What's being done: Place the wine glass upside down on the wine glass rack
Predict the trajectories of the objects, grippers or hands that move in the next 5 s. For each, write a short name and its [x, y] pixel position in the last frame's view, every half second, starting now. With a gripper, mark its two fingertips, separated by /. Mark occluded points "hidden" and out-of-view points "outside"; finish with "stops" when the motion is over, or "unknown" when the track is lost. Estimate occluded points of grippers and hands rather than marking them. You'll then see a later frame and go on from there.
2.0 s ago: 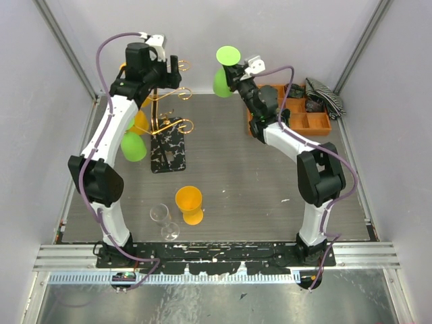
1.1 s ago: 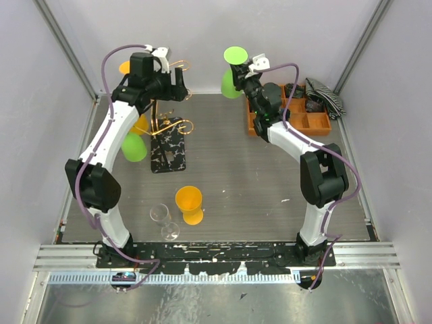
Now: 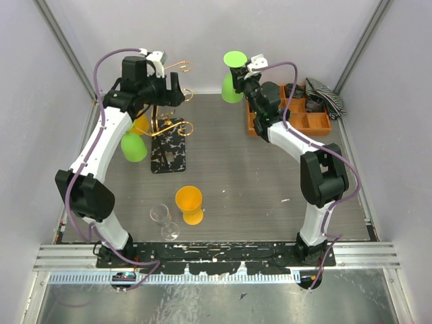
green wine glass: [234, 78] [235, 80] [228, 89] [221, 99] [210, 102] [197, 102] [193, 103] [190, 100] [199, 97] [203, 103] [198, 104]
robot's left gripper: [165, 96]/[184, 99] [164, 101]/[183, 103] [162, 111]/[181, 113] [166, 92]/[186, 93] [169, 79]/[189, 79] [167, 78]/[187, 79] [164, 77]/[185, 78] stops
robot's right gripper: [231, 67]/[234, 66] [233, 69]/[235, 68] [232, 71]/[235, 69] [222, 91]/[225, 90] [203, 95]/[204, 93] [194, 94]/[195, 92] [190, 96]/[191, 94] [188, 89]/[190, 88] [200, 89]/[202, 88] [201, 93]/[203, 92] [193, 95]/[195, 93]

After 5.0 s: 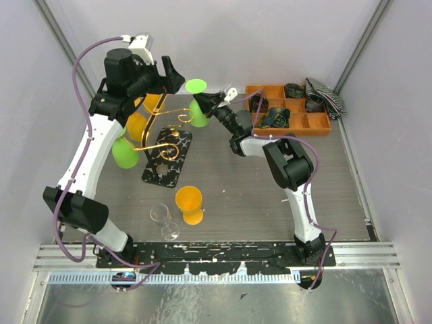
orange wine glass: [190, 205] [190, 205] [190, 205] [190, 205] [190, 205] [190, 205] [190, 205] [190, 204] [194, 203] [209, 168] [181, 87]
robot's left gripper: [162, 77]/[183, 78] [160, 80]/[182, 81] [152, 75]/[175, 79] [178, 106]/[198, 118] [191, 147]/[209, 164] [193, 180]/[211, 194] [197, 191]/[217, 203] [202, 199]/[218, 208] [206, 202]/[206, 202] [215, 164]/[215, 164] [185, 107]/[185, 107]
robot's right gripper: [193, 95]/[195, 93] [194, 108]/[202, 101] [209, 101]/[222, 91] [223, 107]/[241, 98] [255, 101]/[274, 101] [255, 112]/[272, 111] [260, 116]/[277, 114] [263, 117]/[280, 115] [266, 119]/[279, 117] [268, 119]/[281, 118] [269, 77]/[281, 79]

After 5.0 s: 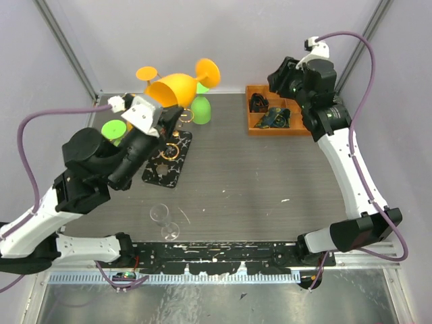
orange wine glass: [180, 86] [171, 53] [183, 50] [190, 50] [191, 50] [197, 70] [205, 101] [213, 132] [203, 137] [192, 137] [183, 132]
robot's left gripper: [185, 107]/[185, 107] [171, 70]/[171, 70] [184, 76]/[184, 76] [187, 79]/[187, 79] [192, 79]/[193, 80] [185, 83]/[206, 96] [156, 77]/[180, 85] [130, 59]/[150, 57] [128, 68]/[148, 65] [128, 70]/[147, 68] [126, 72]/[146, 69]
robot's right gripper: [269, 77]/[281, 80] [228, 54]/[231, 56] [211, 47]/[209, 47] [206, 37]/[202, 36] [201, 36]/[199, 36] [196, 36]/[196, 35] [220, 57]/[223, 56] [218, 125]/[220, 123] [197, 131]/[199, 128] [187, 132]/[190, 130] [177, 125]/[179, 123]

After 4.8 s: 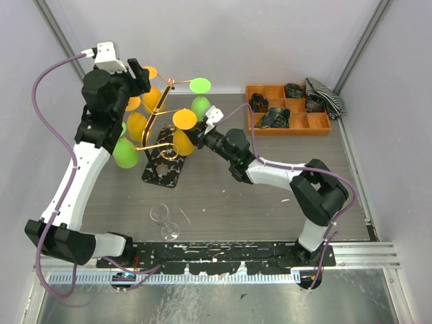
green wine glass: [200, 103] [198, 98] [196, 94] stops
orange wine glass: [184, 133] [181, 129] [180, 125] [188, 122] [192, 122] stops
robot's left gripper: [127, 72]/[147, 69] [124, 73]/[144, 71] [124, 73]/[144, 70] [126, 73]/[145, 71] [125, 73]/[145, 71] [125, 75]/[145, 73] [125, 77]/[145, 74] [120, 78]/[142, 76] [140, 113]/[165, 121] [162, 172]/[186, 187] [159, 198]/[184, 210]
robot's right gripper: [182, 126]/[184, 124] [175, 124]/[177, 122] [178, 116]/[180, 114] [188, 109]/[190, 108] [190, 115]/[193, 113] [184, 119]/[186, 117] [183, 124]/[189, 119] [198, 133]/[208, 126] [222, 129]/[233, 123] [228, 121]/[240, 116] [233, 123]/[245, 118]

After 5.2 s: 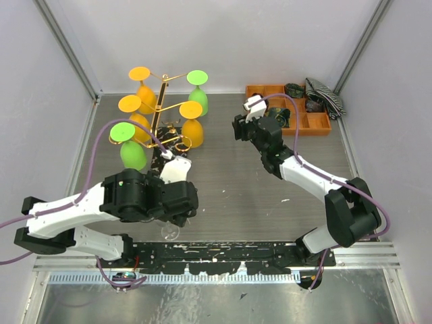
clear wine glass: [164, 221] [165, 222] [165, 222] [166, 223] [166, 225] hidden hidden [234, 57] [239, 49] [246, 42] [246, 40]
robot's left gripper: [158, 202]/[184, 212] [164, 214]/[179, 219] [167, 217]/[175, 219] [164, 218]/[176, 221] [170, 217]/[170, 217] [207, 191]/[207, 191] [242, 139]/[242, 139] [221, 70]/[221, 70] [226, 65]/[226, 65] [229, 63]/[229, 63] [229, 63]/[229, 63]
robot's right gripper: [234, 122]/[246, 118] [235, 122]/[247, 118] [235, 123]/[245, 119] [235, 124]/[246, 120] [236, 123]/[245, 120] [280, 110]/[282, 110] [312, 82]/[329, 88] [301, 69]/[317, 76] [283, 59]/[289, 65] [265, 51]/[262, 52] [258, 42]/[254, 40]

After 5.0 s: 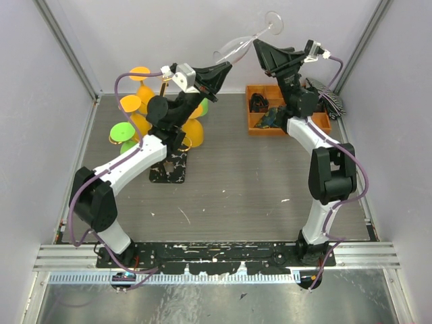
clear wine glass: [246, 40] [244, 39] [248, 42] [249, 45] [250, 46] [262, 58] [237, 116] [218, 145] [205, 155] [194, 158] [183, 160]
robot's left gripper: [229, 63]/[229, 63] [229, 62]/[229, 62] [230, 63]/[230, 63] [228, 68]/[228, 69] [219, 72]/[232, 84] [192, 59]/[212, 72] [139, 32]/[163, 34] [140, 36]/[162, 36] [140, 42]/[162, 42] [137, 41]/[159, 40] [136, 43]/[158, 42]
robot's right gripper: [259, 42]/[255, 40] [254, 41]/[251, 40] [251, 42]/[248, 41] [251, 39]/[249, 39] [249, 36]/[248, 36] [263, 41]/[268, 40] [233, 123]/[239, 119] [215, 155]/[220, 150] [195, 162]/[200, 157] [185, 158]/[189, 153] [179, 163]/[183, 158]

